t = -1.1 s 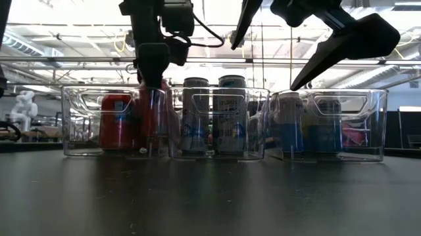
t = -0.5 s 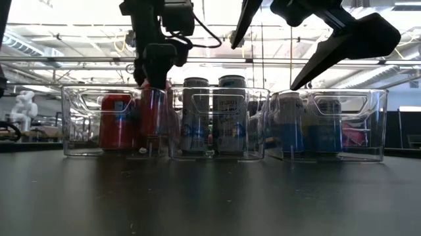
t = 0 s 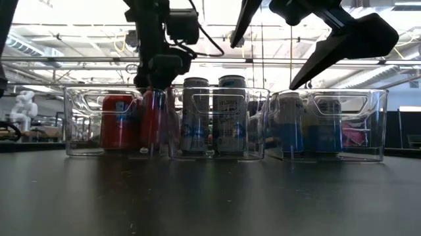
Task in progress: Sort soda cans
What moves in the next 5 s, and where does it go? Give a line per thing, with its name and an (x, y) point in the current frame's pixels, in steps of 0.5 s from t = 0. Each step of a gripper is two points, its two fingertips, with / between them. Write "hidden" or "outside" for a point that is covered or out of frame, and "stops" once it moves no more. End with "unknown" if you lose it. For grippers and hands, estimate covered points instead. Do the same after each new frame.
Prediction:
robot's left gripper: (155, 112)/(164, 110) (153, 116)/(165, 116) (144, 89)/(160, 86) (121, 39)/(139, 19) (73, 25)/outside (94, 40)/outside (106, 61)/(76, 37) (113, 76)/(95, 58) (113, 73)/(94, 56) (114, 64)/(92, 44) (113, 68)/(90, 42)
robot's right gripper: (232, 62)/(287, 100) (232, 62)/(287, 100) (233, 61)/(286, 100) (263, 57)/(310, 101) outside outside/(373, 111) (315, 62)/(295, 86) (293, 54)/(290, 76) (302, 49)/(295, 71) (309, 37)/(298, 61) (352, 27)/(322, 48)

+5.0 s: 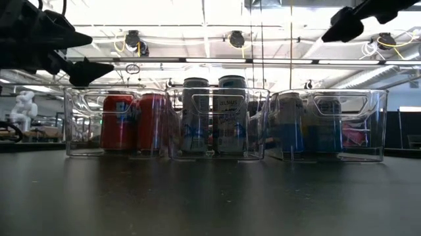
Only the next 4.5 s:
robot's right gripper: (352, 27)/(322, 48) (356, 57)/(325, 73) (342, 57)/(323, 75) stops

